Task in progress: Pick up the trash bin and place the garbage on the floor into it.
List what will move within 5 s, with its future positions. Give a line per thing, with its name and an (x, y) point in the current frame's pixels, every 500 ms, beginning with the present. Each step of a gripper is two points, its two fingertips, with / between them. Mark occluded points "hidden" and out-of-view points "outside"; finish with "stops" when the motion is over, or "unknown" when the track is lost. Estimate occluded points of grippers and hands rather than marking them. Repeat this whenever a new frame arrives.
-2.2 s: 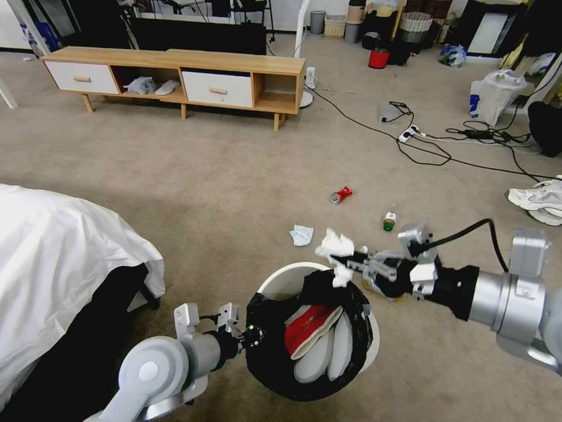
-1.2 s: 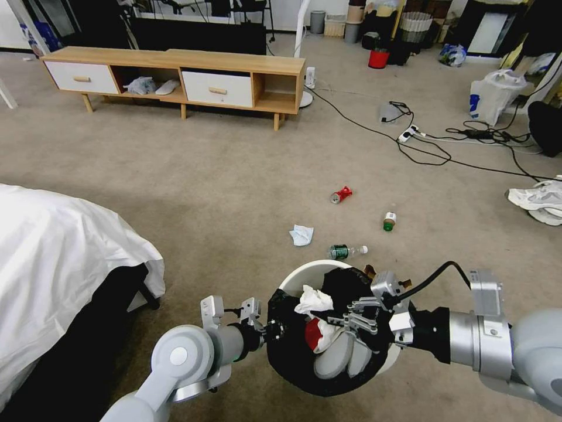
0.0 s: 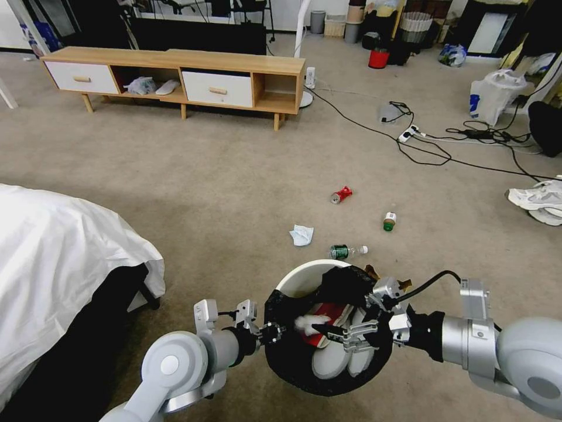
white trash bin with black liner: (329, 327) (329, 328) (313, 327) (290, 323) (277, 314) (278, 309) (279, 309) (276, 306) (270, 302) (264, 298) (257, 295)
crumpled white tissue: (311, 324) (315, 331) (297, 331) (275, 321) (263, 309) (263, 303) (263, 302) (260, 300) (255, 296) (249, 293) (243, 289)
robot's left gripper: (288, 329)/(288, 329) (287, 329)/(288, 329) (273, 327)/(273, 327) (249, 319)/(249, 319) (237, 303)/(237, 303) (237, 303)/(238, 303) (238, 302)/(239, 301) (236, 299)/(236, 299) (224, 293)/(225, 293) (222, 292)/(222, 292) (218, 289)/(218, 289)
robot's right gripper: (340, 295)/(317, 323) (341, 280)/(317, 311) (354, 237)/(325, 267) (389, 212)/(355, 237) (408, 214)/(371, 239) (418, 237)/(378, 263) (441, 242)/(394, 266) (457, 241)/(407, 262) (470, 241)/(418, 259) stops

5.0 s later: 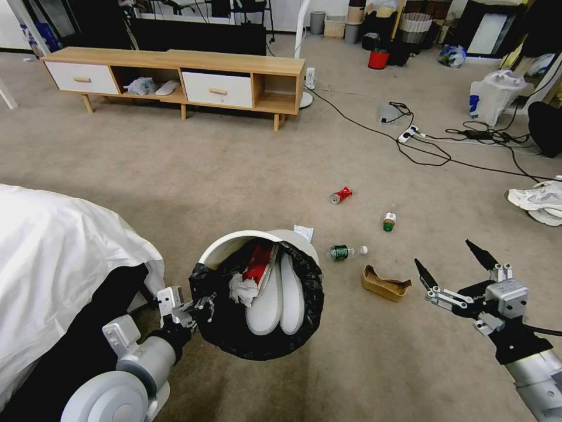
brown paper bag: (385, 285) (385, 286) (386, 287) (387, 289) (389, 296) (396, 317) (405, 344) (413, 363) (416, 368) stops
robot's right gripper: (470, 245)/(418, 262) (470, 246)/(419, 263) (470, 247)/(419, 263) (468, 247)/(418, 264) (469, 248)/(419, 264) (470, 246)/(420, 262) (470, 247)/(420, 263) (472, 246)/(421, 263) (472, 257)/(426, 276) (466, 284)/(429, 304) (454, 286)/(424, 310)

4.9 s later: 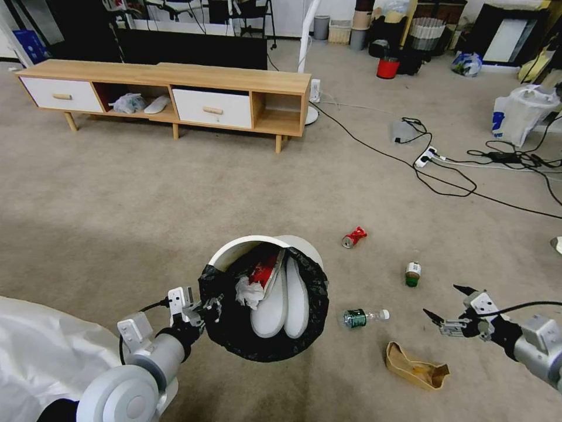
robot's right gripper: (456, 287)/(425, 311) (447, 285)/(421, 310) (448, 310)/(423, 332) (462, 329)/(437, 351) (469, 343)/(443, 363) (464, 352)/(439, 372) (441, 351)/(415, 368) (443, 360)/(417, 377) (426, 358)/(402, 373) (404, 349)/(381, 363) (408, 355)/(384, 370)

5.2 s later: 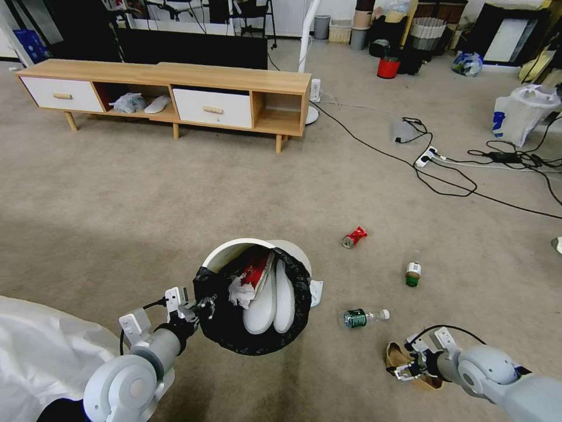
white trash bin with black liner: (253, 296) (255, 296) (256, 297) (257, 298) (258, 299) (260, 303) (261, 309) (264, 315) (273, 320) (279, 324) (276, 327)
crumpled white tissue: (241, 292) (243, 293) (243, 294) (245, 295) (246, 296) (247, 300) (248, 306) (250, 312) (258, 318) (264, 324) (260, 329)
brown paper bag: (416, 368) (413, 364) (413, 358) (416, 357) (419, 356) (425, 334) (431, 298) (432, 262) (411, 227) (389, 202) (360, 217)
robot's left gripper: (219, 291)/(219, 291) (220, 292)/(220, 292) (221, 293)/(221, 293) (221, 292)/(221, 292) (222, 293)/(222, 293) (223, 297)/(223, 297) (225, 301)/(225, 301) (226, 307)/(226, 307) (235, 312)/(236, 312) (242, 318)/(242, 318) (242, 320)/(242, 320)
robot's right gripper: (411, 355)/(387, 369) (423, 353)/(398, 367) (418, 351)/(401, 360) (408, 355)/(408, 355) (413, 356)/(413, 356) (434, 344)/(434, 344) (442, 306)/(441, 306) (431, 262)/(431, 262) (413, 219)/(413, 219) (389, 196)/(389, 196) (369, 187)/(369, 188)

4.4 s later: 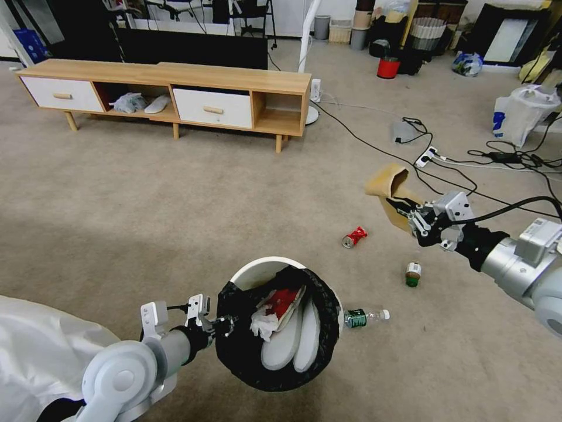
white trash bin with black liner: (280, 324) (277, 326) (274, 329) (288, 328) (314, 325) (340, 322) (345, 322) stops
crumpled white tissue: (264, 324) (261, 328) (258, 332) (271, 334) (295, 334) (318, 334) (323, 335) (323, 335) (323, 336) hidden hidden
brown paper bag: (394, 199) (366, 214) (337, 229) (323, 248) (318, 269) (313, 289) (315, 297) (318, 302) (322, 307) (323, 310) (324, 314)
robot's left gripper: (241, 316)/(241, 316) (243, 321)/(243, 321) (226, 328)/(226, 328) (253, 328)/(253, 327) (278, 325)/(279, 325) (296, 320)/(296, 320) (302, 315)/(303, 315) (298, 317)/(298, 317) (302, 320)/(302, 320) (306, 319)/(306, 319) (309, 317)/(309, 317)
robot's right gripper: (392, 200)/(392, 200) (374, 188)/(374, 188) (334, 225)/(334, 226) (322, 264)/(322, 264) (318, 285)/(318, 285) (314, 303)/(314, 303) (318, 316)/(318, 316) (320, 318)/(320, 318) (324, 317)/(324, 317) (328, 322)/(328, 323) (327, 329)/(327, 330)

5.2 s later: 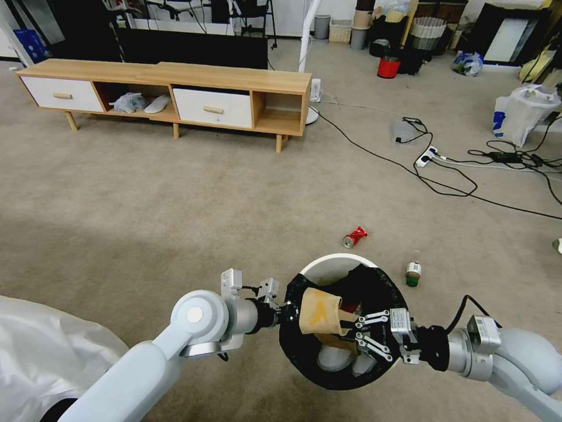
white trash bin with black liner: (344, 321) (349, 320) (351, 320) (349, 319) (339, 323) (327, 329) (315, 334) (307, 317) (298, 300) (288, 285) (281, 276)
brown paper bag: (324, 316) (317, 326) (313, 331) (312, 331) (303, 337) (292, 344) (281, 352) (275, 337) (270, 323) (262, 310) (255, 302)
robot's left gripper: (309, 317)/(309, 317) (309, 319)/(310, 319) (308, 319)/(309, 319) (308, 318)/(308, 318) (304, 317)/(305, 317) (292, 323)/(292, 323) (275, 334)/(276, 334) (277, 334)/(277, 334) (268, 310)/(268, 310) (252, 296)/(252, 296) (247, 288)/(247, 288)
robot's right gripper: (327, 327)/(327, 332) (327, 310)/(324, 346) (331, 300)/(328, 359) (332, 297)/(328, 357) (331, 290)/(328, 355) (334, 268)/(331, 339) (350, 231)/(339, 299) (387, 199)/(362, 248) (420, 200)/(387, 231) (428, 226)/(394, 245) (424, 247)/(391, 259)

